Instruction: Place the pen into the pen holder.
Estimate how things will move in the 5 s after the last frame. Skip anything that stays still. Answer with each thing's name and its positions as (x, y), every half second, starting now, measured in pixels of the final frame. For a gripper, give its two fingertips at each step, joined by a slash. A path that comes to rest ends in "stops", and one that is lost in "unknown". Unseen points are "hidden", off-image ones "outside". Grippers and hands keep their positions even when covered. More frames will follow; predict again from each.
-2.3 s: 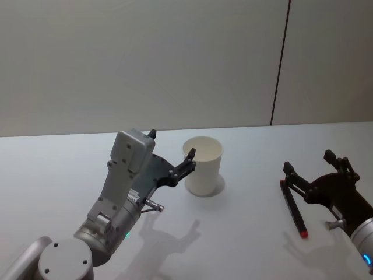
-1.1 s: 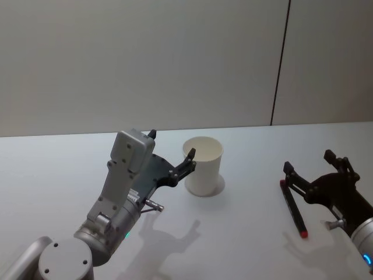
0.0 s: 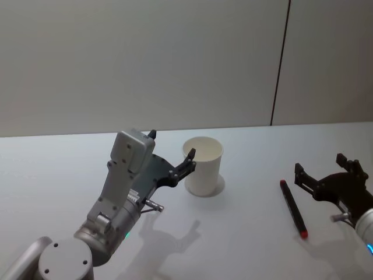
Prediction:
black marker with red ends: (294, 209) (294, 209) (294, 209) (294, 209) (294, 209) (294, 209) (294, 209) (294, 209) (294, 209) (294, 203) (294, 196)
robot's right gripper: (297, 169)/(337, 158) (296, 178)/(336, 169) (296, 189)/(335, 185) (293, 197)/(331, 197) (289, 190)/(325, 189) (280, 183)/(314, 181) (271, 185)/(304, 181) (267, 188)/(298, 184) (272, 190)/(289, 187) (278, 189)/(284, 188) (279, 177)/(286, 176)

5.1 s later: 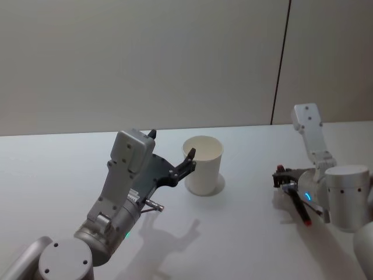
black marker with red ends: (294, 195) (294, 174) (291, 152) (283, 128) (266, 108) (247, 101) (234, 104) (227, 105) (222, 107) (217, 108) (208, 110)
robot's right gripper: (280, 173)/(286, 172) (279, 151)/(286, 150) (277, 127)/(283, 125) (269, 102)/(275, 100) (251, 82)/(257, 79) (230, 76)/(236, 73) (217, 81)/(222, 77) (207, 86)/(212, 82) (204, 86)/(210, 82) (201, 85)/(206, 81) (190, 87)/(195, 83)

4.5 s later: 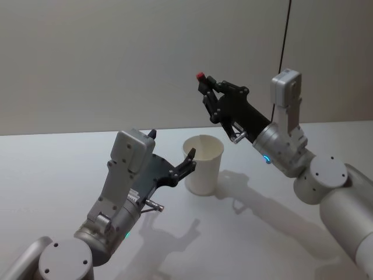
black marker with red ends: (217, 108) (208, 110) (200, 113) (197, 117) (196, 119) (195, 127) (194, 151) (194, 161) stops
robot's right gripper: (201, 85)/(206, 81) (190, 87)/(195, 83) (182, 91)/(187, 87) (178, 96)/(184, 92) (179, 97)/(184, 93) (176, 99)/(185, 92) (168, 103)/(191, 88) (164, 105)/(193, 85) (174, 101)/(204, 82) (200, 100)/(235, 82) (229, 107)/(268, 93)

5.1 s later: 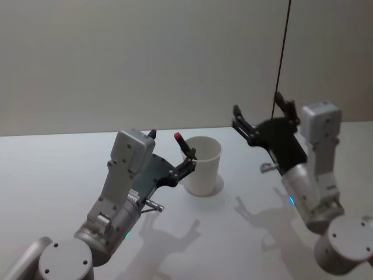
robot's left gripper: (153, 134)/(190, 153) (153, 134)/(190, 153) (153, 134)/(190, 153) (150, 136)/(187, 155) (136, 138)/(172, 155) (121, 139)/(156, 155) (104, 149)/(139, 161) (95, 163)/(130, 172) (96, 175)/(130, 182) (98, 183)/(131, 190) (94, 188)/(127, 194)
robot's right gripper: (238, 110)/(277, 97) (267, 126)/(309, 119) (282, 137)/(326, 133) (286, 140)/(330, 137) stops

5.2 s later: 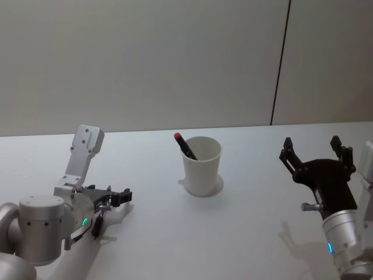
black pen with silver tip: (102, 213) (102, 213) (102, 213) (100, 208) (98, 204) (104, 184) (112, 159) (120, 135) (131, 127) (143, 122) (155, 118)
robot's left gripper: (91, 190)/(124, 195) (89, 194)/(119, 197) (96, 195)/(110, 196) (100, 196)/(105, 196) (100, 188)/(105, 189) (102, 163)/(107, 163) (107, 136)/(112, 137) (119, 110)/(124, 110) (134, 94)/(138, 94) (148, 89)/(152, 90) (159, 91)/(163, 93)
robot's right gripper: (287, 142)/(332, 139) (287, 142)/(332, 139) (287, 142)/(332, 139) (287, 142)/(332, 139) (287, 142)/(332, 139) (287, 142)/(332, 139) (287, 142)/(332, 139) (287, 142)/(332, 139) (287, 142)/(332, 139) (287, 142)/(332, 139) (281, 141)/(325, 137)

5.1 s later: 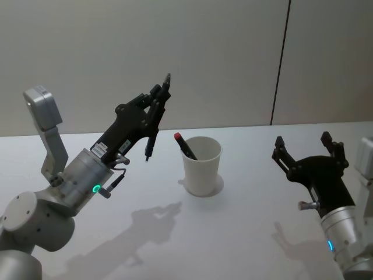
black pen with silver tip: (158, 117) (162, 117) (166, 117) (168, 116) (168, 115) (169, 115) (171, 116) (172, 116) (174, 114) stops
robot's left gripper: (161, 91)/(166, 93) (168, 91)/(172, 93) (171, 91)/(175, 93) (172, 90)/(176, 92) (172, 89)/(176, 91) (173, 88)/(177, 90) (175, 89)/(179, 91) (177, 90)/(181, 92) (179, 89)/(184, 91) (181, 87)/(185, 89) (181, 86)/(185, 88)
robot's right gripper: (278, 141)/(322, 135) (264, 138)/(306, 129) (244, 141)/(281, 128) (219, 147)/(252, 132) (198, 155)/(227, 138) (186, 157)/(211, 140) (178, 152)/(201, 137) (173, 148)/(196, 132) (168, 145)/(190, 129) (161, 143)/(183, 127) (160, 139)/(177, 127)

